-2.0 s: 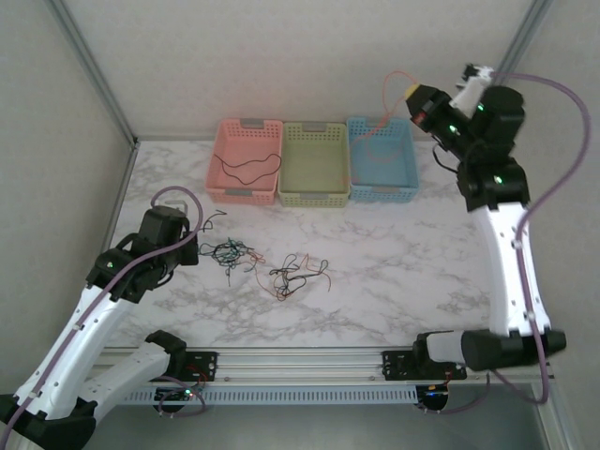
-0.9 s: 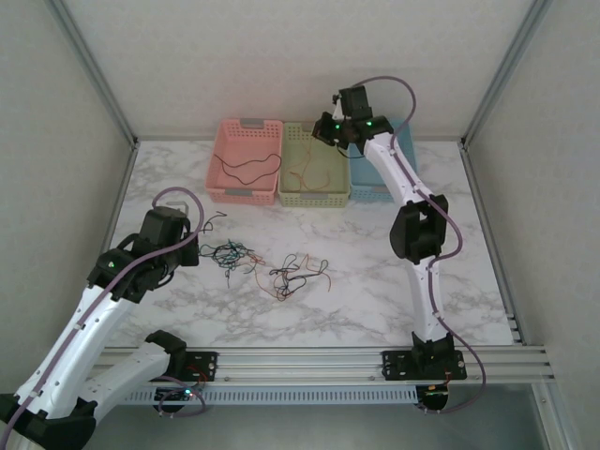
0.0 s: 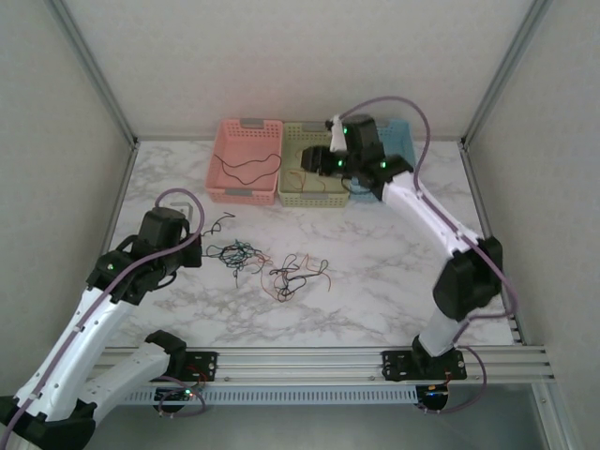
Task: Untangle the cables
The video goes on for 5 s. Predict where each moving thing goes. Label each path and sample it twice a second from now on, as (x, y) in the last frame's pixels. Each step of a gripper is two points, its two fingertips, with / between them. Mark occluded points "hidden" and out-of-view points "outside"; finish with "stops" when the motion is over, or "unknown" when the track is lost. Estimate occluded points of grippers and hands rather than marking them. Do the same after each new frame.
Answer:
teal cable: (239, 254) (242, 254) (242, 254) (242, 254) (244, 253) (247, 252) (249, 250) (270, 247) (274, 258) (307, 247) (334, 237)
long orange cable: (286, 273) (288, 275) (288, 275) (288, 275) (288, 275) (289, 275) (290, 275) (294, 274) (294, 278) (297, 271) (299, 265)
long black cable: (224, 243) (227, 243) (227, 243) (228, 244) (229, 243) (230, 243) (231, 242) (241, 237) (240, 241) (238, 240) (235, 239)
dark teal cable: (236, 257) (239, 258) (239, 258) (240, 258) (242, 257) (243, 256) (245, 255) (263, 250) (262, 254) (258, 251) (255, 248)
robot's right gripper: (302, 159)/(313, 161) (265, 240)/(274, 237) (254, 255)/(265, 250) (254, 255)/(264, 251) (254, 256)/(263, 252) (261, 250)/(266, 247) (267, 245)/(268, 245) (293, 239)/(293, 239) (312, 250)/(312, 250) (347, 229)/(347, 229) (404, 238)/(404, 238)

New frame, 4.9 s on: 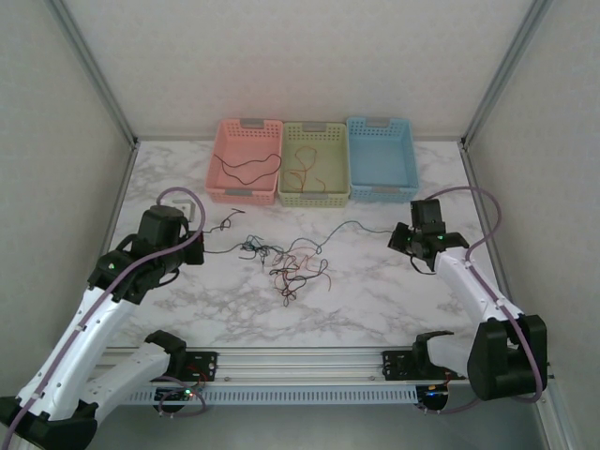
teal cable: (333, 238) (340, 233) (347, 227) (394, 206) (368, 220) (343, 224) (329, 236) (308, 251) (314, 244) (336, 231) (364, 179)
black cable: (290, 278) (291, 277) (291, 276) (289, 260) (290, 263) (285, 273) (283, 275) (283, 281) (281, 280) stops
short black cable: (307, 275) (308, 274) (308, 273) (303, 259) (312, 270) (307, 283) (305, 286) stops
long orange cable: (299, 266) (299, 262) (300, 258) (305, 243) (294, 257) (281, 272) (278, 276) (277, 278) stops
long black cable: (236, 240) (231, 237) (225, 234) (217, 230) (209, 230) stops
dark teal cable: (256, 248) (250, 244) (244, 240) (242, 232) (228, 234) stops
robot's left gripper: (196, 232)/(196, 232) (187, 232)/(188, 232) (181, 231)/(181, 231) (170, 230)/(170, 230) stops
robot's right gripper: (399, 238)/(399, 238) (421, 239)/(421, 239) (408, 235)/(408, 235) (478, 205)/(478, 205) (432, 209)/(432, 209) (393, 200)/(393, 200) (377, 198)/(377, 198) (334, 235)/(334, 235) (339, 205)/(339, 205) (387, 187)/(387, 187) (408, 154)/(408, 154)

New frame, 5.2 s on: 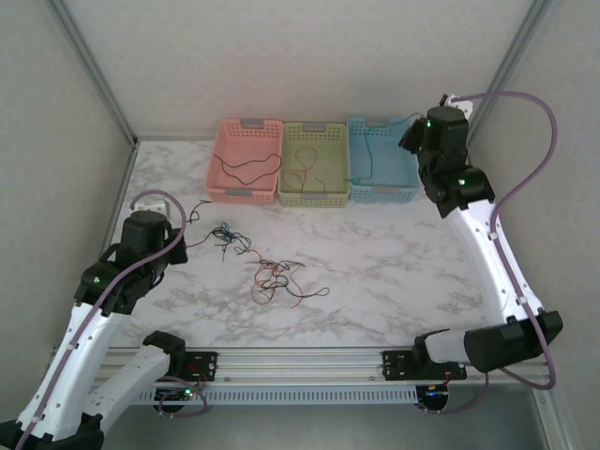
teal cable: (377, 146) (383, 143) (363, 153) (361, 159) (369, 157) stops
long black cable: (211, 232) (213, 233) (214, 233) (216, 233) (217, 234) (219, 235) (223, 236) stops
dark teal cable: (227, 238) (229, 239) (230, 239) (232, 240) (233, 241) (235, 242) (239, 244) stops
robot's left gripper: (171, 230)/(171, 230) (173, 231)/(173, 231) (175, 231)/(175, 231) (176, 231)/(176, 231) (178, 232)/(178, 232) (182, 233)/(182, 233) (186, 233)/(186, 233) stops
robot's right gripper: (424, 123)/(424, 123) (435, 112)/(435, 112) (399, 151)/(399, 151) (382, 170)/(382, 170) (390, 164)/(396, 169) (373, 164)/(382, 170) (310, 245)/(320, 245) (295, 269)/(307, 268) (294, 266)/(300, 265) (302, 254)/(305, 253) (298, 263)/(307, 256)

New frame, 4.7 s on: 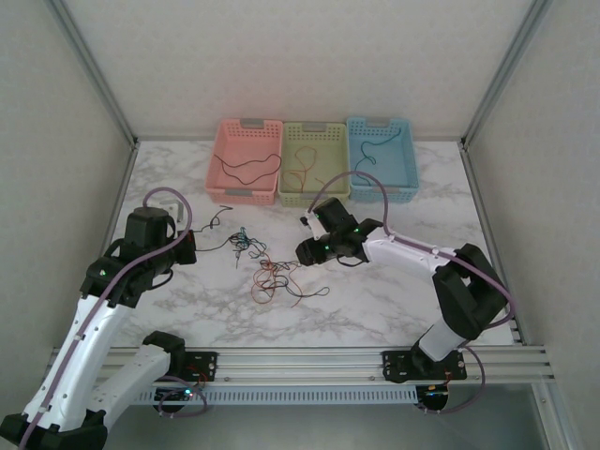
black cable: (280, 277) (280, 277) (280, 277) (280, 277) (280, 277) (280, 277) (290, 260) (304, 237) (343, 186) (370, 212) (362, 216)
short black cable: (305, 291) (305, 291) (305, 291) (305, 291) (305, 291) (305, 291) (307, 279) (309, 263) (322, 238) (387, 264) (376, 254)
long orange cable: (274, 278) (274, 278) (274, 278) (274, 278) (274, 278) (274, 278) (286, 268) (302, 253) (319, 236) (335, 249) (327, 250)
long black cable: (225, 236) (225, 236) (225, 236) (226, 237) (228, 239) (229, 239) (229, 239) (229, 239) (231, 239) (231, 241) (238, 246)
dark teal cable: (242, 244) (242, 244) (242, 244) (243, 245) (245, 246) (245, 247) (245, 247) (245, 247) (250, 246) (249, 248) (256, 255)
robot's left gripper: (189, 232)/(189, 232) (189, 232)/(189, 232) (189, 232)/(189, 232) (189, 232)/(189, 232) (192, 233)/(192, 233) (192, 233)/(192, 233) (192, 233)/(192, 233) (192, 233)/(192, 233) (192, 233)/(192, 233) (192, 234)/(193, 233) (204, 237)/(204, 237)
robot's right gripper: (299, 255)/(310, 251) (297, 267)/(306, 259) (300, 265)/(302, 263) (303, 257)/(303, 257) (299, 264)/(307, 256) (298, 267)/(303, 262) (302, 263)/(302, 263) (323, 222)/(323, 222) (370, 167)/(370, 167) (386, 201)/(386, 201) (376, 207)/(376, 207)

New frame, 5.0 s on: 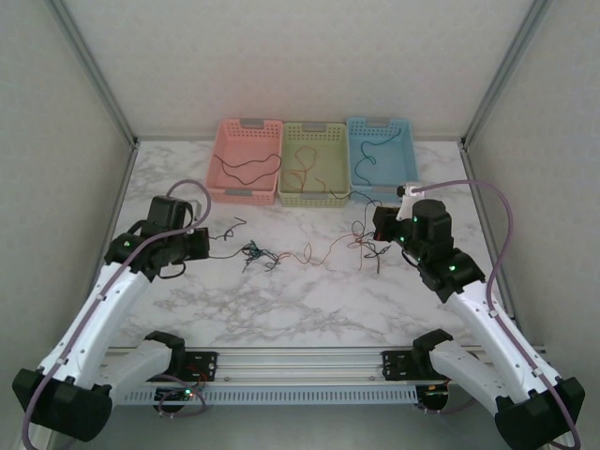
black cable: (361, 217) (360, 210) (359, 203) (359, 202) (358, 202) (358, 202) (405, 193) (449, 196) (435, 185) (375, 144) (315, 103)
short black cable: (375, 253) (371, 253) (367, 252) (366, 251) (365, 250) (364, 248) (341, 243) (335, 249) stops
long orange cable: (326, 250) (328, 248) (329, 246) (330, 248) (331, 251) (332, 254) (310, 249) (297, 249) (291, 252) stops
long black cable: (238, 247) (244, 263) (249, 280) (252, 284) stops
dark teal cable: (257, 255) (264, 265) (270, 275) (273, 277) stops
robot's left gripper: (205, 237)/(205, 237) (229, 242)/(246, 240) (263, 237)/(283, 239) (317, 222)/(334, 231) (339, 228)/(352, 238) (346, 232)/(346, 232) (276, 237)/(277, 237) (250, 245)/(250, 245) (245, 246)/(245, 246) stops
robot's right gripper: (376, 207)/(376, 207) (375, 192)/(375, 192) (375, 196)/(375, 196) (373, 197)/(373, 197) (372, 198)/(372, 198) (374, 199)/(374, 199) (446, 190)/(446, 190) (479, 198)/(479, 198) (456, 187)/(456, 187) (407, 128)/(407, 128) (340, 74)/(340, 74)

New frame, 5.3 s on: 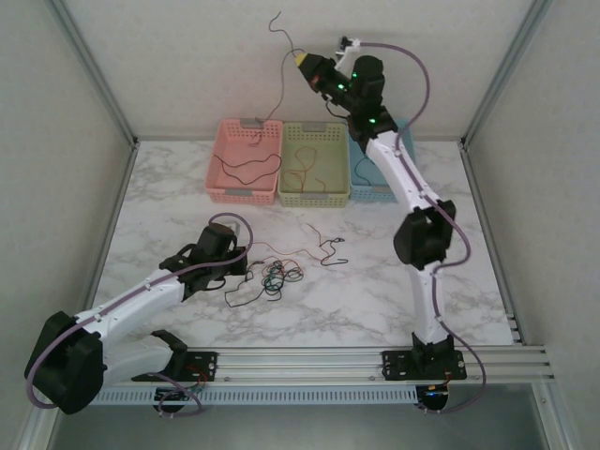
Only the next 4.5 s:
black cable: (278, 78) (268, 109) (258, 140) (248, 171) stops
short black cable: (332, 252) (332, 252) (332, 252) (332, 252) (332, 252) (324, 254) (315, 256) (311, 257) (311, 257) (314, 240)
robot's left gripper: (244, 251)/(244, 251) (244, 251)/(244, 251) (244, 252)/(244, 252) (244, 251)/(244, 251) (255, 242)/(255, 242) (252, 243)/(252, 243) (247, 243)/(247, 243) stops
robot's right gripper: (297, 60)/(297, 60) (269, 131)/(270, 132) (271, 142)/(284, 146) (315, 153)/(330, 152) (331, 244)/(348, 241) (327, 242)/(345, 242) (326, 244)/(338, 244) (321, 239)/(336, 238) (316, 251)/(327, 249) (325, 251)/(326, 250)

